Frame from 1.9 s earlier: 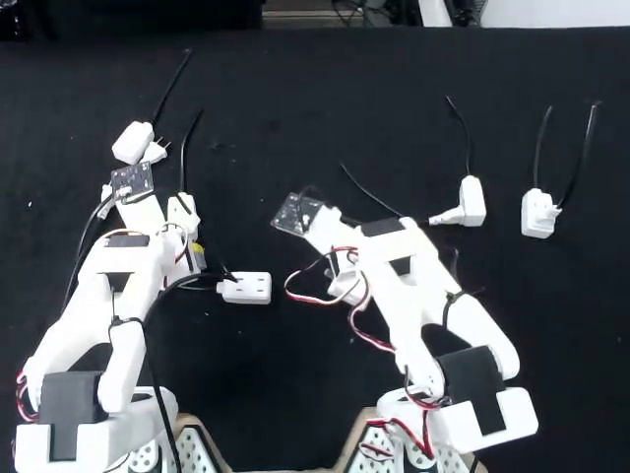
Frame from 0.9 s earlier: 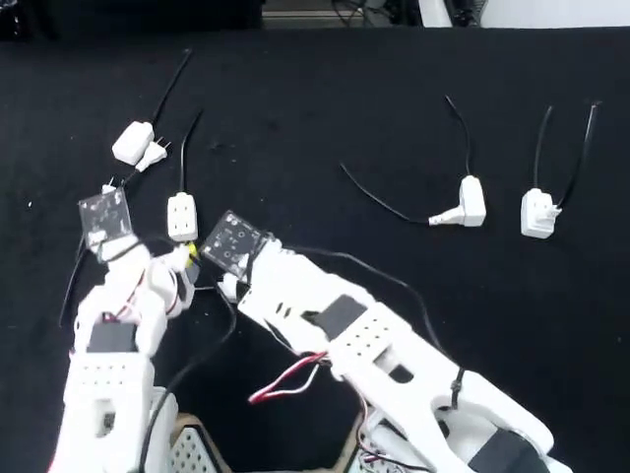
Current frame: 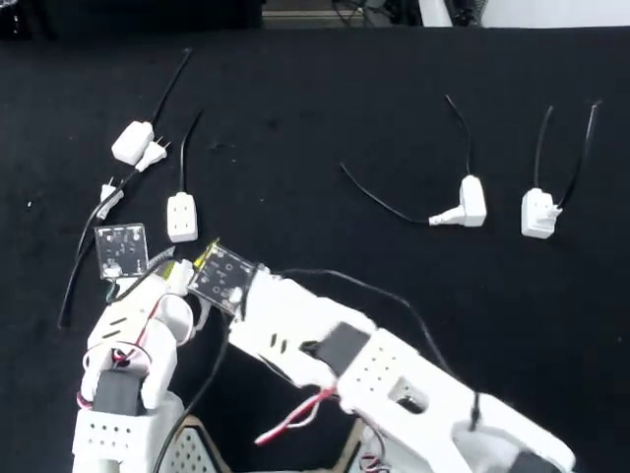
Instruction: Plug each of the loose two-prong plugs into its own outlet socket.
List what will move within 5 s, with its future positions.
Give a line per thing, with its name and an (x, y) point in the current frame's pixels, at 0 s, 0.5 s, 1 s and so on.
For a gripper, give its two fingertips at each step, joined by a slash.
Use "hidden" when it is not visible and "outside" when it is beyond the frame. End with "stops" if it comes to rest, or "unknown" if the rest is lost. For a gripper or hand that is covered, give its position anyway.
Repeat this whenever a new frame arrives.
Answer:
left gripper: (175, 246)/(218, 239) (174, 244)/(217, 237) (171, 246)/(214, 238) (160, 248)/(203, 237) (160, 248)/(203, 237) (160, 248)/(203, 237) (160, 248)/(203, 237) (160, 248)/(202, 238) (159, 247)/(201, 239) (164, 246)/(206, 246) (168, 245)/(211, 253)
right gripper: (226, 317)/(236, 301) (223, 320)/(233, 304) (239, 305)/(250, 289) (296, 260)/(309, 246) (307, 266)/(320, 253) (317, 273)/(330, 260) (321, 275)/(335, 262) (249, 291)/(261, 275) (237, 297)/(248, 281) (231, 301)/(242, 285) (225, 305)/(236, 289)

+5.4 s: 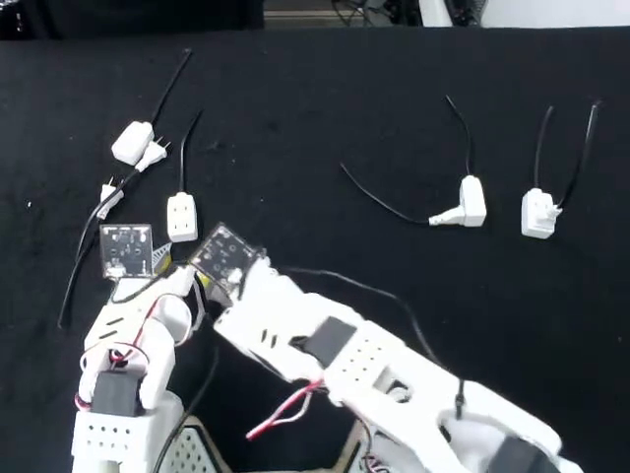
white outlet socket with black cord: hidden hidden (245, 288) (245, 288) (245, 288) (245, 288) (245, 283) (247, 279) (249, 277) stops
left gripper: (171, 243)/(215, 258) (168, 239)/(212, 244) (165, 235)/(209, 230) (163, 241)/(207, 237) (160, 248)/(204, 248) (158, 256)/(201, 260) (169, 269)/(211, 273) (176, 276)/(219, 279) (168, 283)/(212, 286) (157, 291)/(201, 295) (157, 289)/(201, 293)
right gripper: (220, 308)/(231, 292) (223, 310)/(234, 293) (225, 312)/(236, 295) (234, 309)/(245, 292) (245, 304)/(256, 289) (256, 299)/(267, 285) (256, 284)/(269, 269) (260, 263)/(273, 249) stops

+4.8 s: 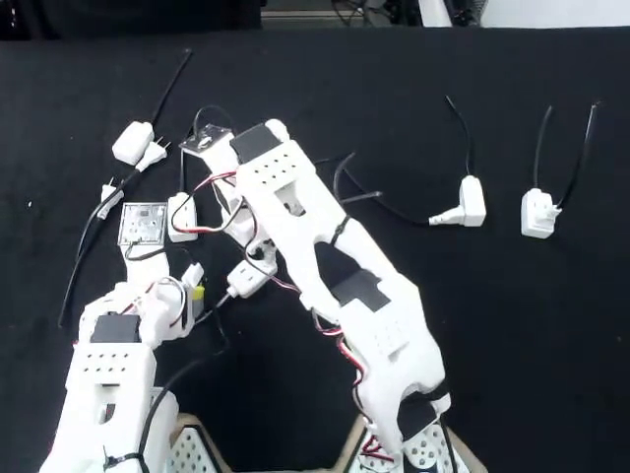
white outlet socket with black cord: (251, 276) (251, 276) (266, 271) stops
white two-prong plug with black cord: (267, 253) (267, 253) (295, 260) (320, 284) (345, 307) (355, 319) (353, 315) (335, 292) (308, 260) hidden (279, 310)
left gripper: (157, 289)/(201, 293) (157, 289)/(201, 293) (157, 289)/(200, 293) (157, 289)/(200, 293) (157, 289)/(200, 293) (157, 289)/(200, 293) (157, 289)/(200, 293) (161, 272)/(203, 275) (166, 245)/(209, 245) (212, 230)/(253, 233) (213, 232)/(255, 231)
right gripper: (259, 260)/(274, 247) (259, 260)/(274, 247) (287, 266)/(303, 254) (312, 289)/(327, 277) (337, 312)/(352, 300) (348, 324)/(362, 312) (345, 321)/(360, 309) (327, 298)/(342, 286) (301, 266)/(315, 253) (276, 284)/(289, 269) (266, 292)/(279, 278)

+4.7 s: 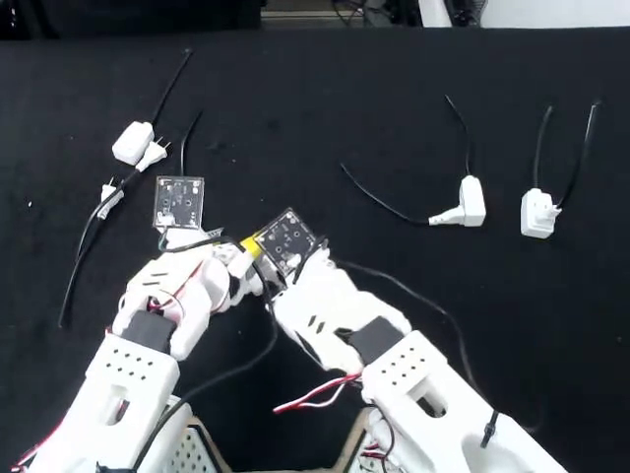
white two-prong plug with black cord: hidden (279, 310) (273, 313) hidden hidden hidden (328, 285) (352, 276) hidden hidden hidden
left gripper: (223, 228)/(263, 233) (207, 235)/(249, 231) (208, 242)/(250, 240) (127, 252)/(167, 239) (79, 258)/(117, 238) stops
right gripper: (269, 291)/(282, 276) (264, 294)/(277, 279) (263, 298)/(276, 282) (267, 318)/(279, 302) (271, 328)/(282, 312) (283, 314)/(295, 299) (321, 291)/(335, 278) (345, 282)/(360, 270) (337, 291)/(352, 279) stops

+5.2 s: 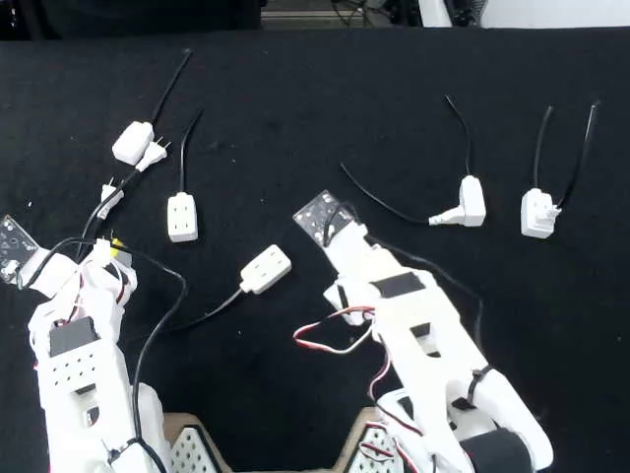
white two-prong plug with black cord: hidden hidden hidden hidden hidden (250, 329) (245, 332) (242, 332) (246, 335) (260, 333) (256, 344)
left gripper: (79, 258)/(117, 238) (79, 258)/(117, 238) (79, 258)/(117, 238) (81, 255)/(119, 236) (124, 249)/(166, 238) (170, 245)/(213, 237) (186, 248)/(227, 248) (181, 246)/(223, 242) (179, 245)/(222, 239) (181, 250)/(223, 246) (194, 248)/(236, 247)
right gripper: (338, 297)/(352, 284) (358, 285)/(373, 273) (369, 273)/(385, 262) (366, 263)/(383, 253) (310, 280)/(325, 267) (253, 304)/(265, 289) (232, 315)/(243, 299) (228, 316)/(240, 301) (227, 317)/(239, 301) (242, 314)/(254, 299) (240, 330)/(252, 314)

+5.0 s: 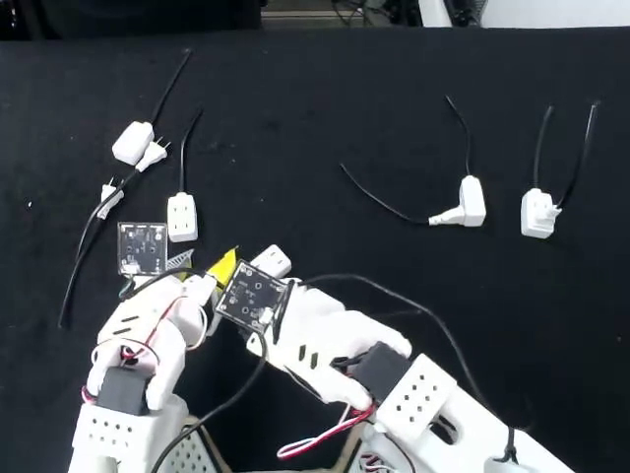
white two-prong plug with black cord: (256, 344) (256, 343) hidden hidden hidden (333, 299) (333, 296) (333, 298) (333, 301) hidden hidden
left gripper: (194, 248)/(236, 247) (195, 247)/(238, 247) (184, 249)/(228, 246) (180, 249)/(223, 245) (194, 251)/(236, 251) (207, 253)/(249, 256) stops
right gripper: (240, 330)/(252, 314) (241, 328)/(253, 312) (275, 314)/(287, 299) (310, 308)/(324, 294) (329, 314)/(344, 301) (329, 310)/(343, 297) (326, 302)/(341, 289) (326, 304)/(341, 291) (326, 306)/(341, 294) (349, 287)/(365, 276) (360, 279)/(376, 268)

